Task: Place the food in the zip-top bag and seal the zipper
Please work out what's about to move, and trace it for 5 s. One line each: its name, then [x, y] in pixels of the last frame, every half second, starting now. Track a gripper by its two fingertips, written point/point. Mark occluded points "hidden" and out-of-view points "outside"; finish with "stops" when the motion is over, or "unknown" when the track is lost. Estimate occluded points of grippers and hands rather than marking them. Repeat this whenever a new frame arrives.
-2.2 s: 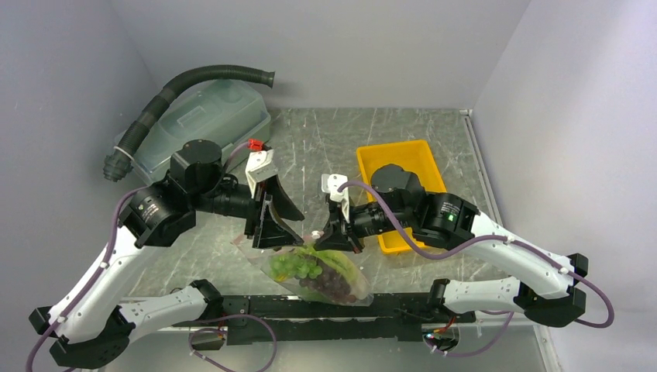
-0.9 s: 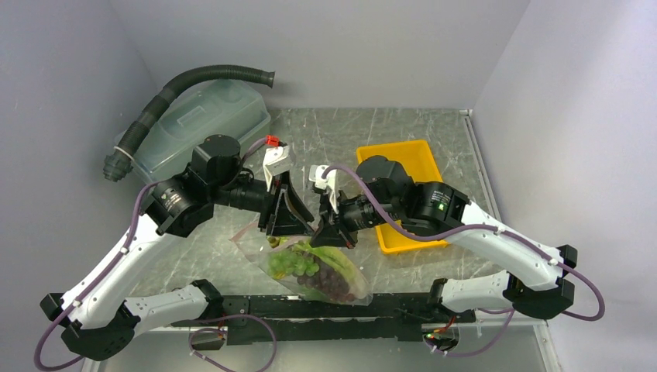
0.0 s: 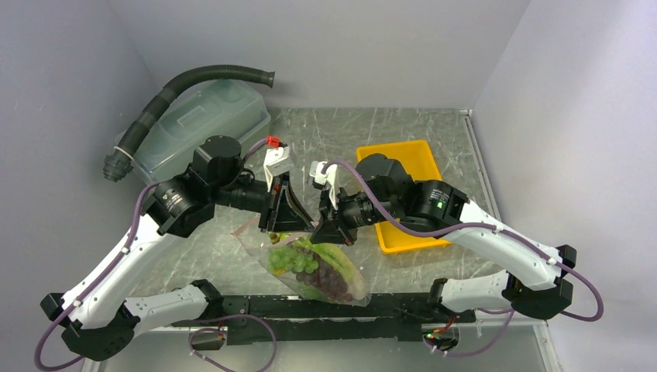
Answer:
clear zip-top bag of produce: [309, 263] [309, 262] [310, 260] [317, 257] [315, 257] [310, 258] [310, 258] [309, 258] [308, 256] [307, 254] [308, 249]
robot's left gripper: [314, 224]/[314, 228] [314, 225]/[314, 226] [313, 224]/[313, 224] [313, 221]/[313, 221] [315, 219]/[315, 220] [315, 223]/[315, 223] [315, 223]/[315, 223] [314, 223]/[314, 223] [311, 221]/[311, 221] [304, 222]/[304, 222] [295, 223]/[295, 224]
robot's right gripper: [311, 238]/[311, 238] [312, 238]/[312, 237] [314, 233]/[314, 233] [321, 227]/[321, 227] [321, 231]/[322, 229] [318, 237]/[318, 227] [315, 236]/[315, 226] [312, 230]/[312, 230] [316, 225]/[316, 225] [322, 218]/[322, 218] [336, 212]/[336, 212]

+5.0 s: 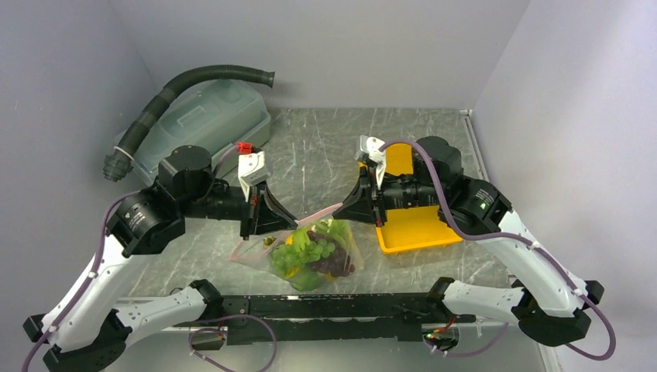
clear zip-top bag of produce: [307, 250] [314, 242] [321, 235] [325, 229] [337, 225] [351, 224] [342, 237] [339, 242] [324, 247] [322, 236] [318, 235]
robot's left gripper: [296, 223]/[296, 223] [287, 226]/[287, 226] [270, 232]/[271, 232] [257, 236]/[257, 236] [255, 232]/[259, 240] [251, 206]/[266, 235] [272, 183]/[289, 216] [299, 178]/[309, 213] [316, 202]/[316, 234] [314, 211]/[314, 241] [315, 220]/[315, 220]
robot's right gripper: [334, 212]/[334, 212] [346, 205]/[346, 205] [358, 194]/[358, 194] [365, 186]/[365, 186] [364, 188]/[364, 188] [365, 193]/[365, 193] [357, 203]/[357, 203] [347, 214]/[347, 214] [337, 213]/[337, 213] [332, 205]/[332, 205] [332, 202]/[332, 202]

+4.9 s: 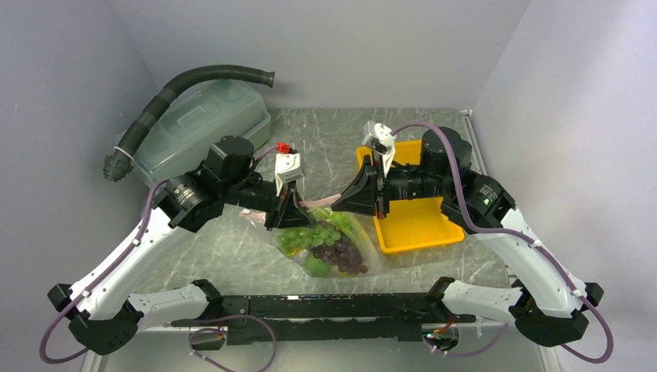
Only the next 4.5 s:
clear zip-top bag of produce: [320, 237] [311, 229] [295, 202] [301, 182] [307, 173] [317, 192] [320, 202] stops
robot's left gripper: [315, 222]/[315, 223] [312, 213]/[312, 213] [298, 185]/[298, 185] [301, 154]/[301, 154] [316, 154]/[316, 154] [329, 197]/[329, 197] [315, 217]/[326, 225] [308, 215]/[333, 231] [291, 193]/[320, 204] [243, 172]/[273, 173]
robot's right gripper: [332, 204]/[332, 204] [337, 192]/[341, 182] [364, 182]/[379, 165] [367, 194]/[383, 178] [373, 197]/[391, 180] [369, 196]/[387, 179] [367, 193]/[388, 177] [365, 188]/[392, 174] [367, 180]/[398, 169] [399, 169]/[428, 172]

